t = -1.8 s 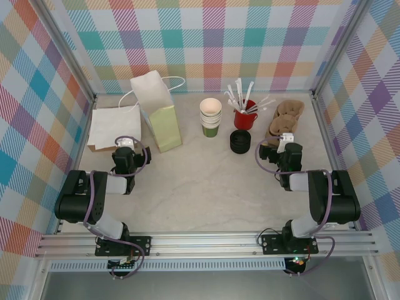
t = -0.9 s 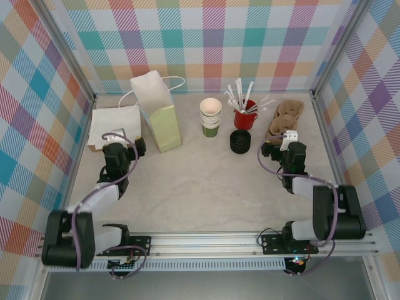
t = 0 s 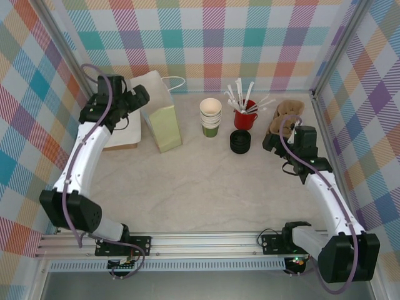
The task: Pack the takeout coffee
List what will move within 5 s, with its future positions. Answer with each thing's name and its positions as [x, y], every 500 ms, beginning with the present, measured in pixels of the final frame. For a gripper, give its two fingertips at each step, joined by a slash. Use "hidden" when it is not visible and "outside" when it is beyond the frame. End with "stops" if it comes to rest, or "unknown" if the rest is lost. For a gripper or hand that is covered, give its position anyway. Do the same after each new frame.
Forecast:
green and white paper bag: [157, 112] [157, 112] [159, 114] [154, 118] [148, 120] stops
robot's left gripper: [122, 106]/[143, 94] [133, 103]/[143, 99] [142, 101]/[142, 101] [136, 104]/[136, 104] [124, 106]/[124, 106] [119, 106]/[132, 103] [108, 121]/[128, 113] [111, 153]/[132, 143] [114, 157]/[134, 147] [114, 156]/[135, 146] [120, 154]/[139, 145]
robot's right gripper: [268, 139]/[288, 147] [267, 143]/[287, 152] [267, 142]/[287, 151] [266, 142]/[287, 151] [264, 141]/[285, 149] [249, 130]/[268, 137] [218, 119]/[234, 128] [212, 106]/[224, 113] [213, 105]/[220, 109] [217, 109]/[218, 109] [217, 102]/[218, 102]

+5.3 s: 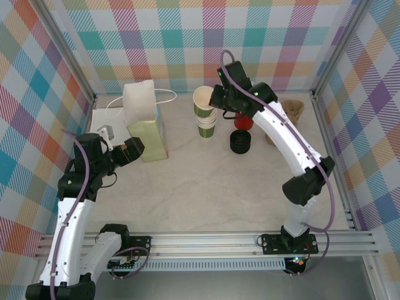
green paper cup: [204, 101] [191, 135] [192, 146] [193, 157] [194, 162] [194, 162] [194, 162] [194, 162] [194, 162] [196, 163] [198, 163]
robot's left gripper: [121, 153]/[140, 143] [122, 152]/[140, 142] [124, 152]/[141, 142] [128, 152]/[144, 142] [141, 152]/[155, 143] [156, 154]/[169, 145] [166, 153]/[179, 145] [174, 159]/[188, 151] [180, 159]/[194, 152] [188, 159]/[200, 152] [183, 160]/[197, 153]
robot's right gripper: [217, 99]/[217, 99] [203, 130]/[203, 130] [204, 152]/[204, 152] [202, 154]/[209, 154] [214, 139]/[226, 139] [247, 145]/[260, 148] [247, 144]/[257, 147] [245, 136]/[253, 138] [248, 138]/[252, 140] [249, 139]/[251, 140] [250, 135]/[253, 136]

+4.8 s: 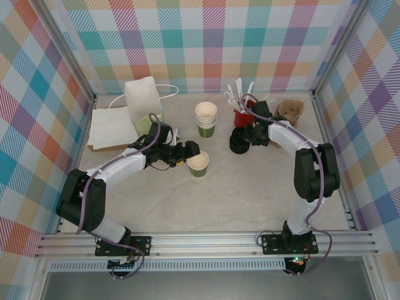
black cup lid: [241, 137] [244, 134] [221, 137] [214, 136] [210, 135] [208, 133] [208, 132] [208, 132] [200, 137] [191, 138] [190, 137]
robot's left gripper: [187, 160]/[200, 153] [178, 154]/[193, 148] [192, 141]/[205, 136] [200, 140]/[211, 136] [204, 138]/[208, 136] [202, 133]/[206, 131] [204, 131]/[207, 129] [196, 136]/[207, 132] [177, 135]/[190, 124] [179, 139]/[183, 119] [186, 140]/[188, 125]
robot's right gripper: [249, 139]/[251, 140] [251, 137]/[254, 138] [227, 136]/[230, 136] [219, 136]/[221, 136] [215, 136]/[221, 136] [218, 131]/[229, 132] [210, 132]/[214, 134] [212, 134]/[214, 135] [209, 133]/[212, 132] [200, 134]/[202, 132] [197, 134]/[199, 132]

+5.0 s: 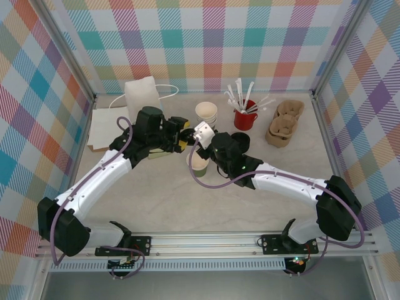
black cup lid: [190, 137] [191, 137] [193, 137] [196, 139] [198, 140] [199, 140] [198, 140] [199, 141] [202, 143] [201, 148] [198, 153]
robot's left gripper: [186, 140]/[188, 125] [190, 135]/[191, 130] [195, 132]/[196, 130] [200, 137]/[201, 136] [201, 138]/[202, 137] [201, 138]/[202, 137] [201, 138]/[202, 137] [198, 139]/[203, 136] [182, 145]/[195, 141] [148, 166]/[165, 161] [140, 172]/[157, 168]
robot's right gripper: [197, 134]/[199, 132] [197, 141]/[202, 136] [213, 147]/[230, 130] [214, 153]/[222, 132] [204, 151]/[206, 128] [200, 149]/[200, 131] [199, 148]/[199, 132] [198, 149]/[199, 135] [202, 151]/[207, 138] [199, 157]/[205, 143] [197, 161]/[201, 146]

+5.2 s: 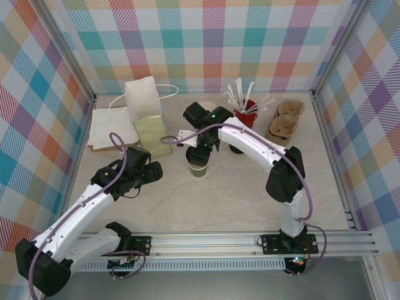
robot's left gripper: [139, 174]/[157, 170] [139, 174]/[157, 169] [139, 174]/[157, 169] [139, 174]/[157, 169] [139, 174]/[157, 169] [146, 173]/[164, 167] [169, 168]/[183, 161] [177, 164]/[189, 156] [180, 163]/[191, 156] stops
robot's right gripper: [197, 162]/[200, 146] [197, 161]/[199, 146] [198, 164]/[199, 149] [197, 165]/[198, 149] [197, 167]/[198, 150] [195, 165]/[198, 146] [212, 149]/[225, 139] [206, 152]/[219, 149] [203, 156]/[215, 154] stops

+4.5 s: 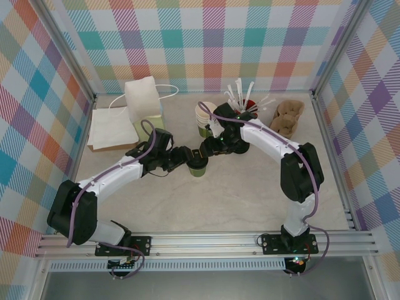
robot's left gripper: [181, 163]/[190, 157] [181, 164]/[189, 159] [181, 165]/[189, 159] [181, 165]/[189, 159] [179, 166]/[189, 160] [175, 166]/[188, 158] [150, 164]/[169, 155] [143, 168]/[163, 158] stops
robot's right gripper: [203, 156]/[214, 154] [202, 157]/[214, 155] [203, 157]/[213, 156] [203, 159]/[212, 158] [202, 157]/[212, 155] [201, 157]/[216, 154] [193, 162]/[212, 151] [191, 169]/[208, 155] [190, 170]/[206, 156] [189, 172]/[205, 159] [195, 171]/[210, 160]

